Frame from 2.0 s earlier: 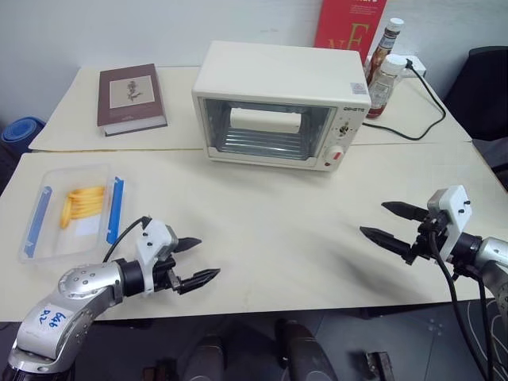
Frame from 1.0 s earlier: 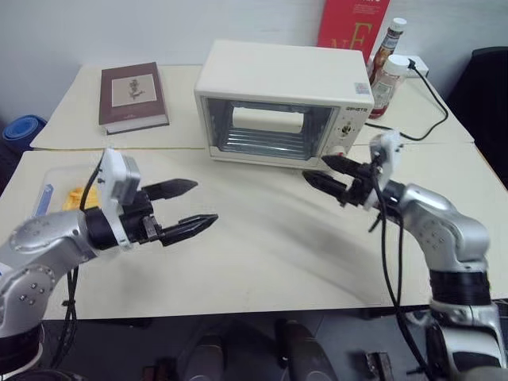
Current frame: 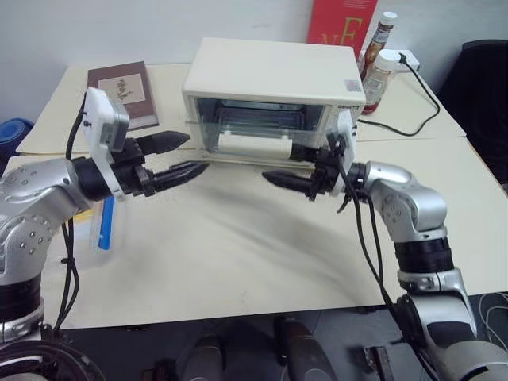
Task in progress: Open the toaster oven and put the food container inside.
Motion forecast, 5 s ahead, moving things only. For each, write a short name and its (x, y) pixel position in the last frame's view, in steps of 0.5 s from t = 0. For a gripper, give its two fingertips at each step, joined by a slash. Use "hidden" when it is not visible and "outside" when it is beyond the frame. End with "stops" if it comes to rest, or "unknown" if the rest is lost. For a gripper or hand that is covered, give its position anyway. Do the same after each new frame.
white toaster oven: (273, 102) (272, 105) (282, 107) (281, 108) (284, 108) (279, 107) (273, 107) (272, 109) (277, 112) (281, 113) (286, 113)
glass oven door with white handle: (257, 141) (251, 164) (254, 184) (253, 193) (255, 194) (252, 194) (248, 195) (247, 196) (250, 196) (253, 196) (256, 197)
clear food container with blue clips: (64, 219) (63, 220) (73, 215) (74, 214) (76, 212) (70, 216) (63, 219) (65, 220) (71, 218) (76, 214) (87, 205)
left gripper: (191, 137)/(210, 164) (214, 142)/(219, 151) (215, 175)/(217, 180) (207, 197)/(212, 206) (142, 207)/(164, 238) (54, 252)/(92, 284) (7, 243)/(42, 269) (20, 241)/(41, 269) (54, 236)/(57, 265) (67, 236)/(65, 254) (68, 229)/(68, 236)
right gripper: (279, 148)/(261, 174) (270, 182)/(257, 212) (306, 205)/(292, 236) (333, 195)/(325, 234) (305, 176)/(308, 216) (295, 173)/(302, 211) (291, 178)/(298, 214) (286, 182)/(295, 220) (282, 186)/(295, 228) (286, 184)/(297, 227) (299, 179)/(305, 220)

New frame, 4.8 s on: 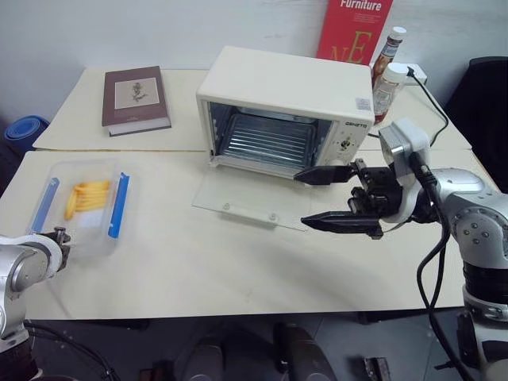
white toaster oven: (285, 113) (288, 113) (291, 111) (289, 107) (287, 107) (275, 106) (277, 106) (280, 107) (278, 106) (275, 106) (273, 106)
clear food container with blue clips: (81, 208) (95, 201) (129, 191) (235, 177) (260, 173) (252, 175) (257, 161) (261, 147) (262, 130) (260, 130) (257, 130)
left gripper: (69, 237)/(69, 244) (66, 217)/(66, 223) (86, 192)/(86, 198) (196, 160)/(197, 164) (228, 157)/(228, 163) (203, 131)/(202, 135) (225, 144)/(224, 149) (247, 158)/(246, 162) (257, 149)/(255, 157) (225, 151)/(226, 174) (194, 152)/(197, 191)
right gripper: (293, 178)/(300, 220) (307, 181)/(312, 221) (322, 187)/(324, 226) (344, 206)/(336, 245) (355, 200)/(337, 235) (343, 196)/(328, 227) (322, 186)/(313, 207) (302, 175)/(299, 186) (289, 162)/(289, 167) (291, 184)/(292, 188) (293, 206)/(294, 210)

